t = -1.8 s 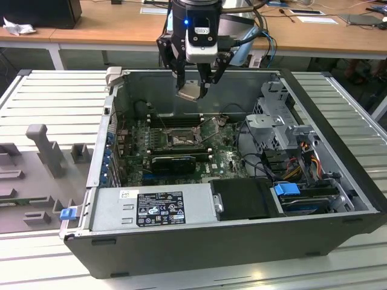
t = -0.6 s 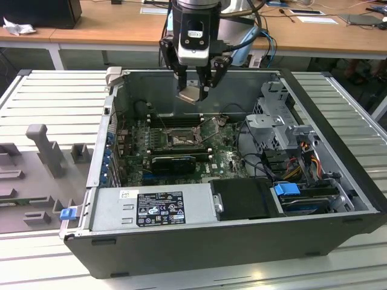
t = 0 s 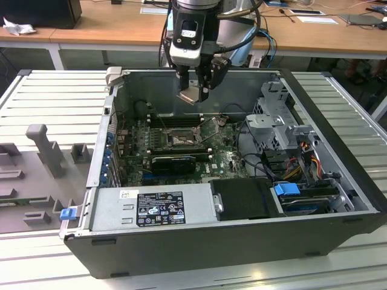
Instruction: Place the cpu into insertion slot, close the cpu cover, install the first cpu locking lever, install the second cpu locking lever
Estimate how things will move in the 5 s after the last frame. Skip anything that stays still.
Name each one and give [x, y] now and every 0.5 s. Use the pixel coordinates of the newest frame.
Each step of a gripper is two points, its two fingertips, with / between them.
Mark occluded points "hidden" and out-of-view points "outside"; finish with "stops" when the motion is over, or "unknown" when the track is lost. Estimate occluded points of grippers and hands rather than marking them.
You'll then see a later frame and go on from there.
square silver CPU: [191, 95] [192, 96] [192, 96] [192, 97] [192, 97] [193, 98] [193, 99] [193, 99] [193, 101] stops
gripper: [202, 101]/[186, 91] [202, 101]/[187, 91] [202, 102]/[188, 92] [202, 102]/[188, 92] [201, 103]/[190, 92] [201, 104]/[191, 93] [201, 105]/[192, 93] [200, 107]/[192, 95] [199, 109]/[192, 97] stops

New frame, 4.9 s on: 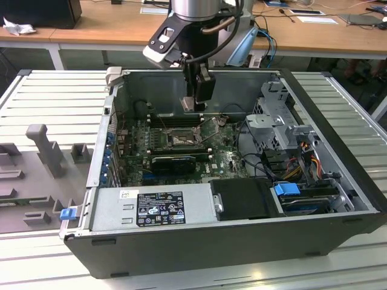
square silver CPU: [193, 103] [192, 105] [192, 107] [192, 108] [192, 108] [192, 109] [191, 109] [191, 111] stops
gripper: [198, 111]/[192, 99] [198, 114]/[192, 101] [197, 115]/[192, 102] [197, 116]/[192, 103] [197, 116]/[192, 103] [197, 117]/[192, 104] [197, 117]/[192, 104] [196, 118]/[192, 106] stops

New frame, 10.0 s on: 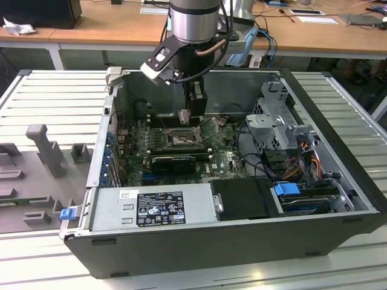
square silver CPU: [189, 117] [189, 118] [188, 119] [188, 120] [188, 121] [187, 123] [187, 125] [186, 127] [185, 130] [184, 133] [183, 135]
gripper: [194, 124]/[191, 111] [193, 125]/[190, 112] [193, 126]/[190, 113] [192, 126]/[189, 113] [191, 128]/[188, 115] [190, 131]/[188, 119] [190, 134]/[187, 121] [189, 135]/[187, 122] [186, 138]/[184, 126] [185, 140]/[183, 128] [184, 142]/[183, 130]

